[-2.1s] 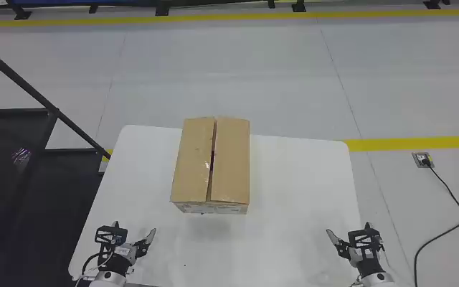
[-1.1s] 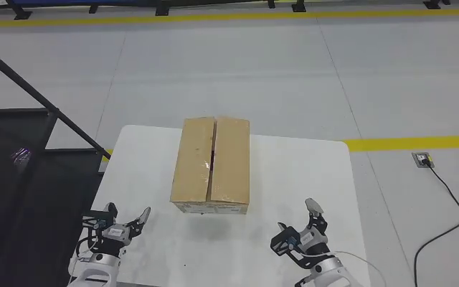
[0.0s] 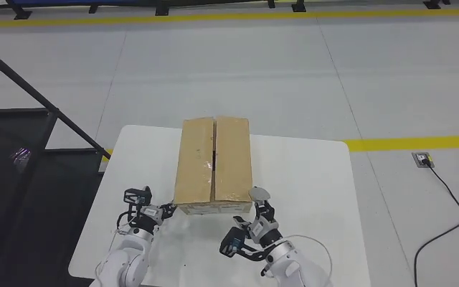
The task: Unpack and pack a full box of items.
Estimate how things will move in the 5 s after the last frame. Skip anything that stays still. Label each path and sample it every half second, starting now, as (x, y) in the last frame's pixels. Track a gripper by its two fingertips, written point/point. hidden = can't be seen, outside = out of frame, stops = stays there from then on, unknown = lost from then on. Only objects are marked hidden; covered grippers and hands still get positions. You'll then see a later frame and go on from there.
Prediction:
brown cardboard box: (214, 166) (218, 166) (217, 171) (216, 175) (217, 183) (220, 184) (224, 184) (227, 182) stops
robot's left gripper: (145, 188)/(183, 196) (156, 191)/(193, 201) (158, 192)/(195, 203) (142, 192)/(180, 199) (151, 201)/(188, 215) (166, 208)/(200, 229) (184, 209)/(216, 235) (196, 212)/(227, 242) (194, 209)/(225, 239) (131, 199)/(169, 210) (133, 198)/(170, 209)
robot's right gripper: (234, 219)/(256, 186) (226, 204)/(246, 176) (230, 189)/(238, 178) (232, 192)/(233, 192) (233, 213)/(245, 198) (226, 241)/(255, 203) (239, 239)/(276, 198) (240, 235)/(277, 195) (243, 238)/(278, 206) (243, 235)/(274, 211) (238, 224)/(258, 212)

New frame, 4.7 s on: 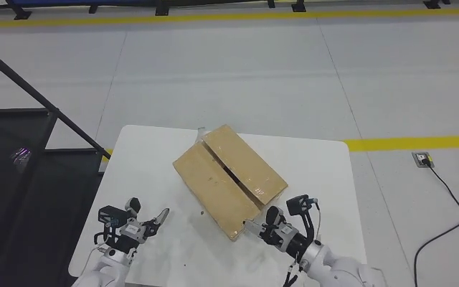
brown cardboard box: (229, 182) (229, 182) (229, 182) (231, 189) (234, 192) (236, 193) (238, 194) (240, 196) (243, 193) stops
robot's left gripper: (133, 199)/(170, 211) (133, 197)/(170, 209) (123, 196)/(160, 203) (110, 193)/(149, 195) (121, 182)/(159, 187) (142, 167)/(177, 177) (154, 170)/(186, 185) (158, 177)/(189, 193) (163, 182)/(194, 201) (155, 178)/(191, 198) (107, 185)/(167, 204)
robot's right gripper: (243, 224)/(269, 211) (234, 226)/(254, 211) (224, 220)/(235, 212) (234, 228)/(234, 228) (246, 229)/(246, 229) (254, 242)/(272, 215) (258, 260)/(289, 219) (260, 266)/(295, 233) (265, 244)/(304, 220) (269, 235)/(310, 214) (269, 233)/(310, 209)

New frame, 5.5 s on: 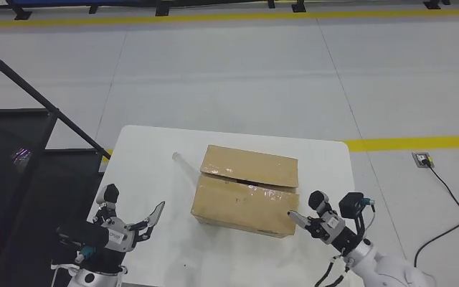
robot's left gripper: (107, 185)/(167, 204) (106, 185)/(167, 204) (107, 185)/(167, 204) (107, 185)/(167, 204) (101, 183)/(160, 198) (99, 177)/(150, 189) (108, 172)/(152, 188) (124, 170)/(167, 187) (136, 174)/(175, 192) (160, 179)/(193, 202) (167, 182)/(198, 207)
robot's right gripper: (287, 215)/(312, 194) (288, 213)/(310, 194) (287, 215)/(298, 195) (288, 226)/(291, 198) (297, 241)/(291, 201) (295, 215)/(302, 191) (290, 205)/(297, 189) (301, 220)/(292, 195) (300, 223)/(298, 198) (299, 216)/(301, 198) (297, 219)/(294, 199)

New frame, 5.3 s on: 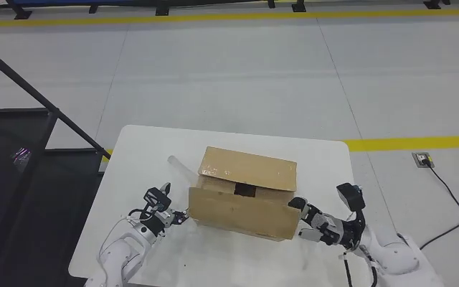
brown cardboard box: (245, 194) (243, 202) (243, 207) (243, 207) (243, 207) (243, 207) (244, 201) stops
robot's left gripper: (167, 183)/(198, 208) (164, 179)/(197, 205) (170, 194)/(195, 233) (180, 203)/(200, 245) (182, 203)/(201, 245) (181, 203)/(200, 245) (182, 203)/(202, 246) (182, 205)/(202, 247) (154, 188)/(184, 223) (162, 183)/(193, 208) (174, 185)/(203, 212)
robot's right gripper: (302, 236)/(289, 202) outside/(276, 234) outside/(274, 253) (301, 231)/(275, 208) (279, 217)/(267, 212) (277, 180)/(273, 194) (280, 139)/(283, 154) (272, 124)/(285, 144) (273, 123)/(278, 140) (238, 168)/(250, 176) (226, 174)/(244, 185)

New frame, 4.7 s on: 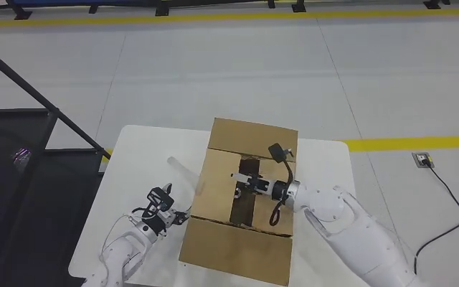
robot's left gripper: (168, 183)/(199, 209) (171, 185)/(202, 212) (157, 190)/(192, 218) (167, 190)/(204, 220) (131, 187)/(175, 205) (123, 190)/(163, 205) (113, 180)/(161, 200) (175, 174)/(217, 215) (233, 176)/(260, 215) (242, 184)/(265, 217) (253, 193)/(275, 217)
robot's right gripper: (232, 175)/(248, 183) (224, 173)/(240, 185) (222, 161)/(226, 177) (193, 164)/(201, 175) (188, 178)/(195, 180) (221, 192)/(225, 180) (227, 200)/(231, 179) (274, 203)/(285, 178) (307, 210)/(318, 189) (317, 202)/(323, 181) (313, 196)/(320, 179)

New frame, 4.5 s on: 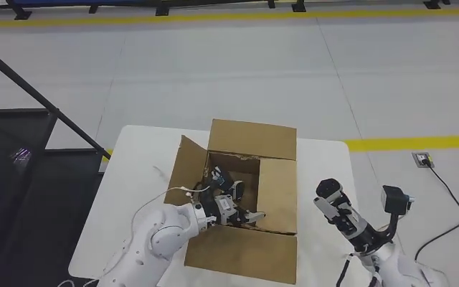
brown cardboard box: (242, 197) (242, 197) (242, 197) (246, 197) (249, 197) (250, 197) stops
robot's left gripper: (242, 184)/(265, 217) (253, 193)/(275, 217) (254, 198)/(277, 215) (263, 197)/(284, 214) (269, 191)/(284, 206) (290, 179)/(310, 202) (311, 183)/(337, 206) (316, 188)/(345, 207) (315, 155)/(340, 178) (237, 142)/(267, 175) (142, 172)/(168, 188)
robot's right gripper: (317, 202)/(323, 181) (313, 196)/(320, 179) (309, 192)/(316, 176) (314, 193)/(320, 176) (318, 190)/(322, 174) (342, 190)/(345, 175) (379, 196)/(374, 184) (404, 193)/(389, 187) (390, 190)/(382, 178) (308, 191)/(327, 165) (273, 208)/(299, 174)

